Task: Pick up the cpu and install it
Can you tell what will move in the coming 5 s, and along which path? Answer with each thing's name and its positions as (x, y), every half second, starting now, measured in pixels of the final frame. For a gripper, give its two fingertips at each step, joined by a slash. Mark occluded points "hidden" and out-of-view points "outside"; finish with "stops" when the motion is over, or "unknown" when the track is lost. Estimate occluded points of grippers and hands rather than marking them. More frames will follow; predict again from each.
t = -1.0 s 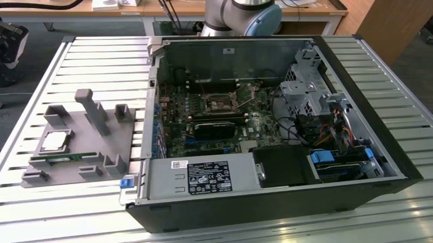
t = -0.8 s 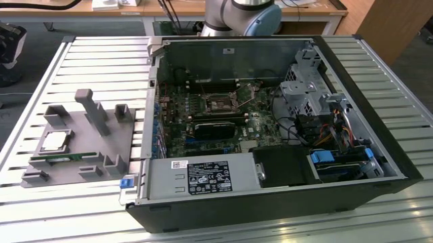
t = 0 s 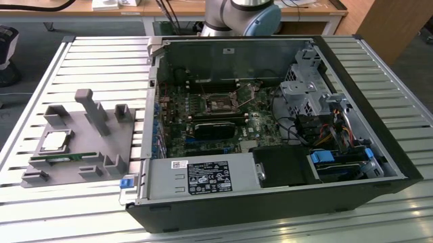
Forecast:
gripper: (11, 83)/(10, 83) (9, 84)/(9, 84) (9, 84)/(9, 84) (9, 85)/(9, 85) (11, 86)/(10, 86) (12, 87)/(12, 87) (14, 89)/(14, 89) (17, 90)/(13, 90) (23, 91)/(9, 91) (29, 92)/(4, 92) (35, 93)/(0, 93)

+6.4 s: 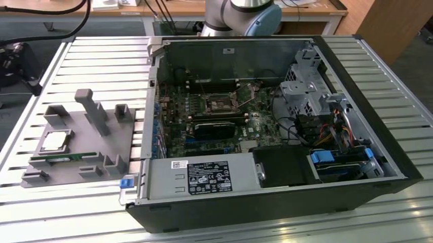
gripper: (39, 97)/(1, 98) (40, 98)/(2, 99) (40, 99)/(2, 100) (41, 99)/(3, 101) (41, 100)/(4, 101) (42, 101)/(5, 102) (43, 102)/(6, 103) (43, 103)/(6, 104) stops

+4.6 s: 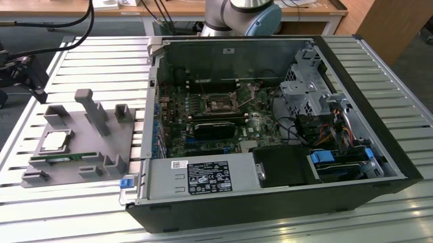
gripper: (44, 104)/(8, 106) (45, 105)/(8, 106) (45, 106)/(9, 107) (46, 107)/(10, 108) (47, 109)/(11, 110) (48, 110)/(13, 112) (50, 112)/(14, 114) (50, 113)/(15, 114) stops

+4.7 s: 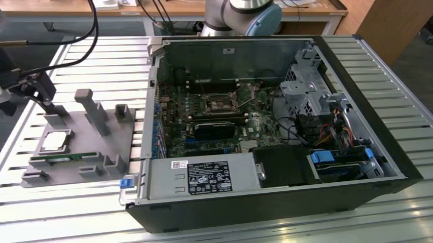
gripper: (51, 115)/(16, 116) (52, 116)/(17, 117) (52, 116)/(17, 118) (53, 117)/(18, 118) (53, 117)/(18, 119) (53, 118)/(19, 119) (54, 119)/(19, 120) (54, 120)/(20, 121) stops

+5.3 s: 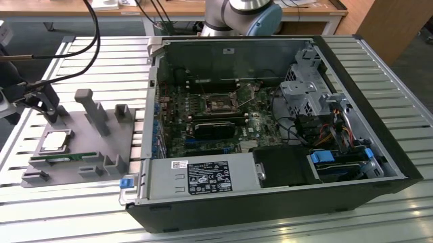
gripper: (55, 123)/(21, 125) (55, 124)/(21, 126) (56, 125)/(22, 127) (57, 127)/(23, 129) (60, 129)/(27, 131) (62, 131)/(29, 133) (64, 133)/(32, 135) (65, 135)/(33, 137) stops

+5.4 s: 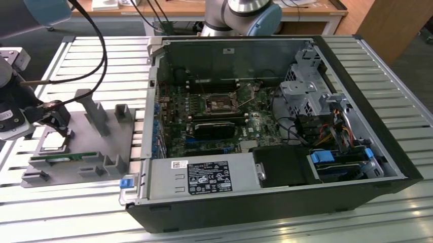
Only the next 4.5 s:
gripper: (65, 137)/(34, 139) (65, 137)/(34, 139) (66, 138)/(35, 140) (67, 140)/(37, 142) (68, 142)/(39, 144) (67, 144)/(43, 145) stops

